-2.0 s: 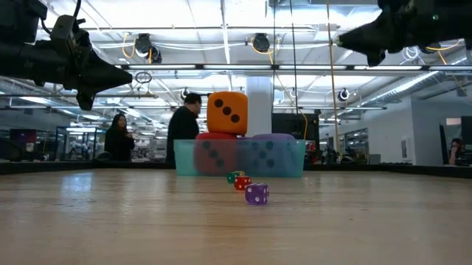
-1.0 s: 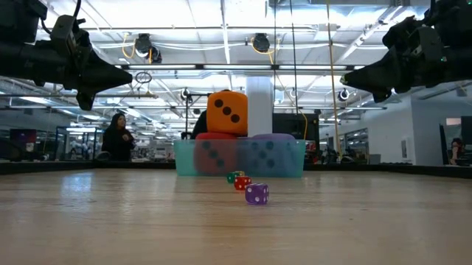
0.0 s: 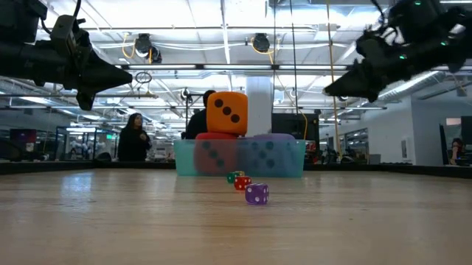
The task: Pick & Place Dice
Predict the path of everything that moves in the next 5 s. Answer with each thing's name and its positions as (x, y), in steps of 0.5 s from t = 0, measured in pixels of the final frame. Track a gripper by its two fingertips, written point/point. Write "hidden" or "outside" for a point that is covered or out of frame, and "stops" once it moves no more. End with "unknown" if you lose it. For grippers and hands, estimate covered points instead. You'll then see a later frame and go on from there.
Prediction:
small light green die: (327, 91) hidden hidden hidden hidden (281, 125) (278, 119) (276, 122) (281, 137) (278, 159) (261, 177)
robot's right gripper: (329, 97)/(330, 98) (293, 120)/(295, 121) (286, 147)/(288, 148) (284, 148)/(288, 150) (282, 147)/(287, 150) (284, 130)/(288, 133) (277, 120)/(281, 124) (276, 119)/(280, 125) (275, 115)/(279, 119) (275, 112)/(279, 114) (280, 103)/(282, 106)

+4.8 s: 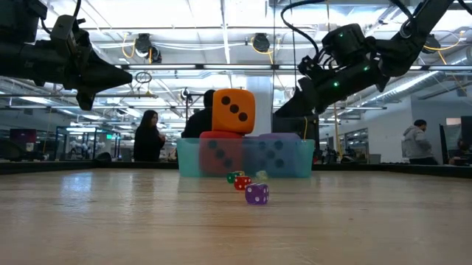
robot's left gripper: (133, 78)/(133, 76) (133, 78)/(133, 76) (133, 74)/(133, 72) (134, 73)/(134, 70) (151, 55)/(151, 52) (179, 86)/(181, 75) (212, 98)/(216, 87) (223, 159)/(232, 153) (225, 170)/(232, 168) (231, 178)/(240, 178) (232, 177)/(241, 176)
robot's right gripper: (278, 119)/(281, 120) (309, 67)/(309, 69) (340, 85)/(340, 85) (350, 105)/(349, 105) (360, 92)/(348, 97) (365, 95)/(350, 101) stops

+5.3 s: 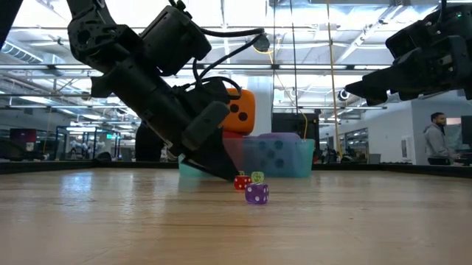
robot's left gripper: (234, 177)/(238, 177) (249, 120)/(252, 117) (196, 61)/(198, 59) (193, 116)/(195, 117) (196, 129)/(197, 129) (194, 148)/(195, 149) (193, 148)/(195, 149) (192, 135)/(197, 140) (190, 127)/(194, 131) (183, 48)/(184, 48) (142, 39)/(142, 39)

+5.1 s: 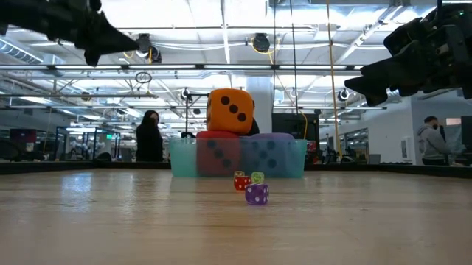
robot's left gripper: (141, 46)/(141, 46) (139, 73)/(139, 73) (134, 99)/(134, 99) (152, 55)/(152, 55) (178, 31)/(178, 31) outside outside (233, 52)/(233, 50) (231, 144)/(235, 141) (236, 177)/(246, 176) (237, 181)/(244, 180)
robot's right gripper: (364, 88)/(350, 99) (364, 89)/(350, 99) (363, 89)/(350, 99) (350, 103)/(348, 106) (350, 102)/(349, 103) (349, 102)/(349, 102) (347, 104)/(347, 104) (347, 104)/(347, 104) (350, 112)/(350, 112) stops

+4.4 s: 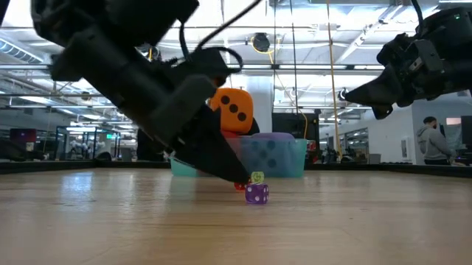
small red die: (243, 183) (243, 183) (243, 183) (243, 183) (278, 179) (310, 179) (315, 180) stops
robot's left gripper: (237, 173)/(247, 173) (237, 180)/(244, 181) (243, 178)/(248, 177) (244, 178)/(249, 176) (252, 170)/(252, 170) (256, 106)/(256, 106) (177, 43)/(177, 43) (165, 40)/(165, 40) (157, 52)/(157, 51) (150, 56)/(150, 55) (150, 58)/(150, 58)
robot's right gripper: (350, 113)/(350, 113) (350, 113)/(350, 113) (350, 113)/(350, 113) (350, 113)/(350, 113) (350, 113)/(350, 113) (353, 119)/(353, 119) (353, 115)/(352, 116) (352, 108)/(345, 113) (352, 130)/(337, 133) (307, 151)/(303, 152) (314, 184)/(314, 182)

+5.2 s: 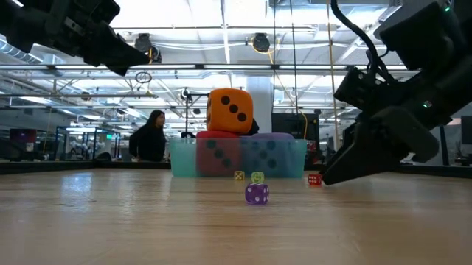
robot's left gripper: (150, 59)/(149, 58) (152, 55)/(150, 53) (153, 52)/(151, 50) (153, 52)/(151, 50) (153, 52)/(151, 51) (153, 52)/(151, 51) (153, 52)/(151, 51) (153, 52)/(151, 50) (155, 45)/(153, 43) (155, 43)/(154, 41) (156, 38)/(155, 36)
robot's right gripper: (320, 189)/(319, 184) (315, 183)/(317, 180) (310, 178)/(316, 180) (303, 192)/(311, 193) (312, 201)/(318, 200) (325, 212)/(328, 207) (324, 209)/(325, 207) (300, 117)/(298, 119) (301, 64)/(300, 66) (290, 104)/(292, 105) (273, 141)/(276, 141)

